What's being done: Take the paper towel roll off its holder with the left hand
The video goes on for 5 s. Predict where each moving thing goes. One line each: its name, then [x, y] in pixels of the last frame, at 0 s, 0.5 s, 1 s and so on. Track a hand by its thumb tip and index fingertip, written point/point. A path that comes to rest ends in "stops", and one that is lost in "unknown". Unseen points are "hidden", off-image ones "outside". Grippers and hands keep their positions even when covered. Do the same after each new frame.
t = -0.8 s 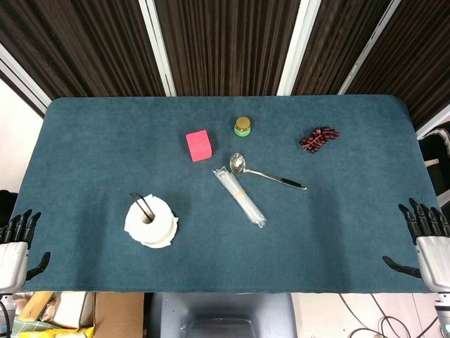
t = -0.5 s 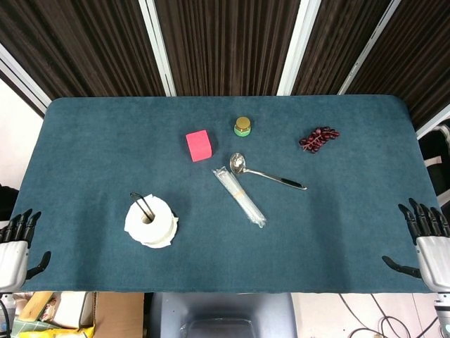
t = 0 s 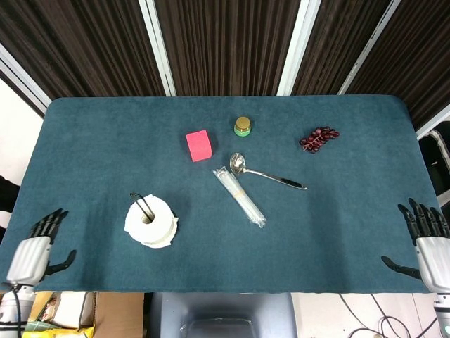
white paper towel roll: [151, 222] [151, 222] [160, 221] [161, 219] [143, 202] [117, 182] [72, 175] [47, 189] [64, 214] [76, 226] [75, 232]
black wire roll holder: [153, 220] [153, 220] [160, 220] [160, 218] [152, 214] [144, 210] stops
left robot hand: [75, 251]/[67, 212] [128, 248]/[124, 207] [153, 244]/[145, 205] [157, 236]/[145, 202] [141, 221]/[128, 185] [116, 206]/[101, 166] [74, 203]/[54, 159] [52, 217]/[29, 174] [70, 232]/[50, 200] [81, 239]/[59, 210] [73, 244]/[50, 212]
right robot hand: [382, 258]/[399, 206] [383, 258]/[400, 206] [384, 258]/[401, 206] [383, 258]/[400, 205] [381, 258]/[398, 205] [380, 258]/[396, 206] [379, 258]/[394, 206] [378, 259]/[392, 206] [376, 259]/[389, 207] stops

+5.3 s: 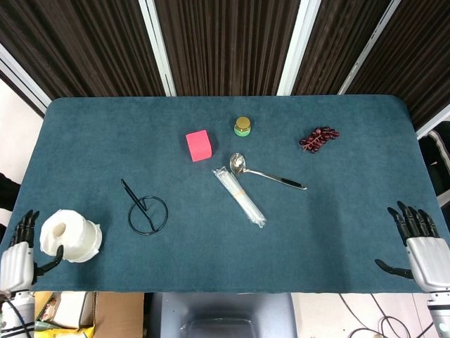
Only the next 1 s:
left robot hand: [61, 246]/[38, 212] [48, 232]/[43, 199] [49, 234]/[49, 202]

